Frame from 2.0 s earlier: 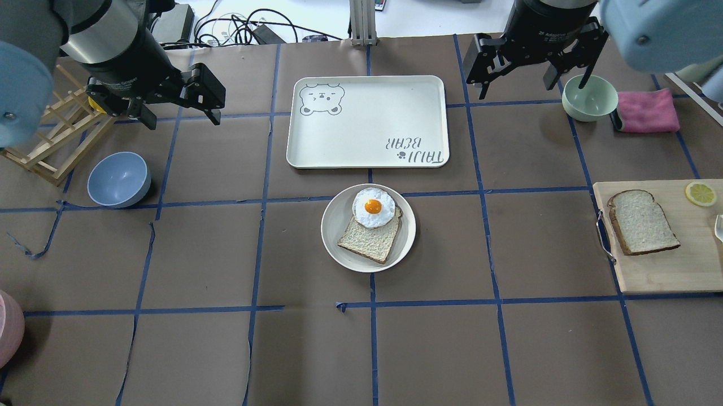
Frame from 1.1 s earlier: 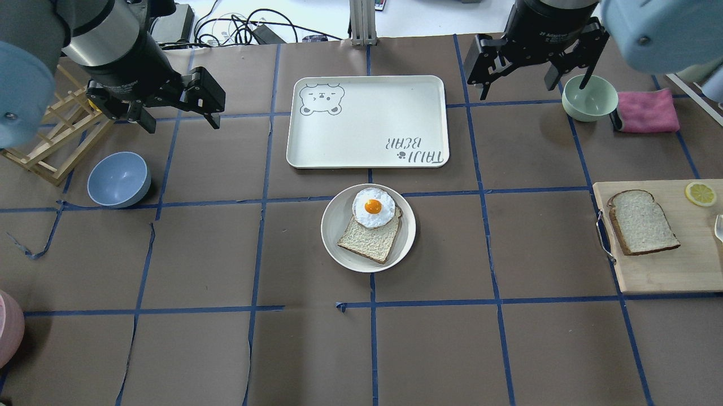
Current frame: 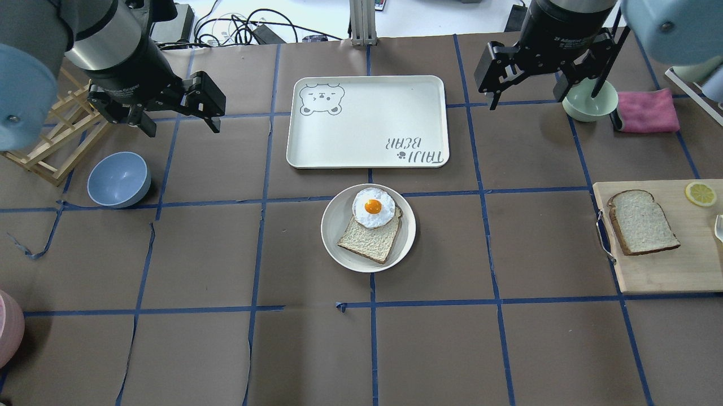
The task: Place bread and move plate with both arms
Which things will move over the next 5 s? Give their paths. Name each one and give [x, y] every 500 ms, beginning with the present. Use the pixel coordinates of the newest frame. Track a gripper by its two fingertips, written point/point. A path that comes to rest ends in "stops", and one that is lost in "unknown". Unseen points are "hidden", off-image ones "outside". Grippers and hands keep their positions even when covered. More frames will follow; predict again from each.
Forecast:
robot's right gripper: [493, 105]/[555, 98] [498, 107]/[561, 100] [554, 105]/[614, 101] [623, 148]/[667, 149] [650, 187]/[685, 188] [643, 206]/[675, 206] [640, 218]/[668, 219] [648, 226]/[666, 226] [660, 229]/[664, 229] [664, 225]/[667, 225] [666, 222]/[667, 222]

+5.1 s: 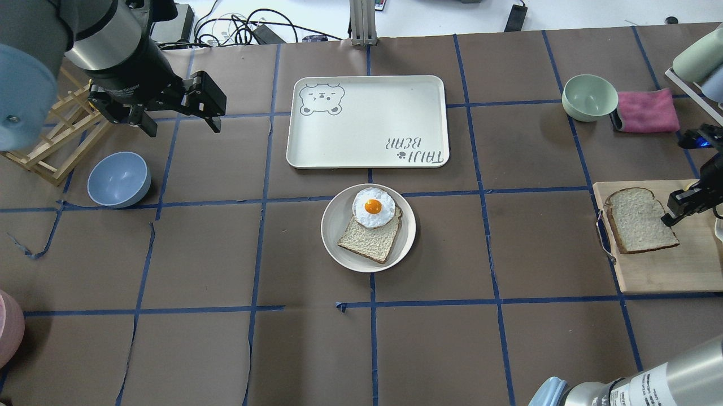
dark-crusted bread slice: [641, 221] [629, 197] [617, 172] [550, 164] [417, 176] [348, 193] [351, 209] [357, 219] [362, 223] stops
robot's right gripper: [668, 221]/[669, 221] [679, 212]/[680, 211] [677, 178]/[678, 178] [573, 147]/[575, 147] [410, 162]/[411, 162] [364, 195]/[365, 196] [370, 220]/[371, 221] [376, 226]/[377, 227] [380, 226]/[382, 227] [389, 216]/[401, 219] [411, 158]/[439, 162]

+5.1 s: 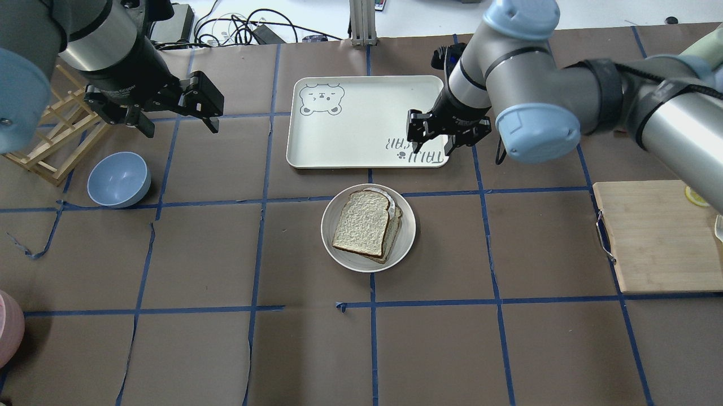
dark-crusted bread slice: [363, 223] [363, 223] [363, 223] [363, 223] [363, 223] [363, 223] [363, 220] [365, 214] [369, 206] [362, 164] [360, 127]
round white plate: [368, 228] [368, 228] [368, 228] [368, 228] [368, 228] [368, 228] [368, 223] [368, 216] [372, 207] [364, 164] [362, 126]
bread slice with fried egg: [372, 227] [372, 227] [372, 227] [372, 227] [372, 227] [372, 227] [372, 222] [373, 215] [376, 207] [370, 164] [367, 127]
robot's left gripper: [155, 132]/[214, 128] [162, 136]/[220, 131] [222, 158]/[269, 146] [283, 185]/[323, 173] [306, 209]/[343, 202] [305, 210]/[338, 207] [310, 212]/[331, 210] [322, 214]/[324, 214] [327, 209]/[328, 208] [318, 171]/[319, 171] [316, 131]/[318, 130]
robot's right gripper: [416, 149]/[445, 152] [477, 100]/[515, 95] [507, 89]/[567, 78] [504, 101]/[565, 91] stops

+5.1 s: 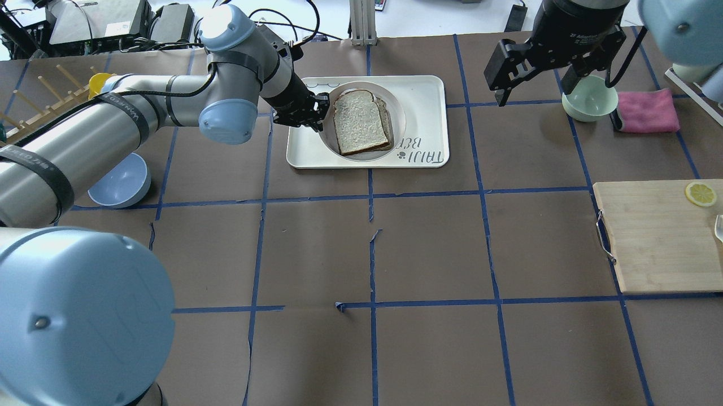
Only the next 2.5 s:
robot's left gripper: [317, 128]/[319, 128] [323, 125]/[324, 124] [315, 123]/[328, 118] [269, 112]/[310, 101] [210, 127]/[265, 117] [191, 136]/[251, 130]

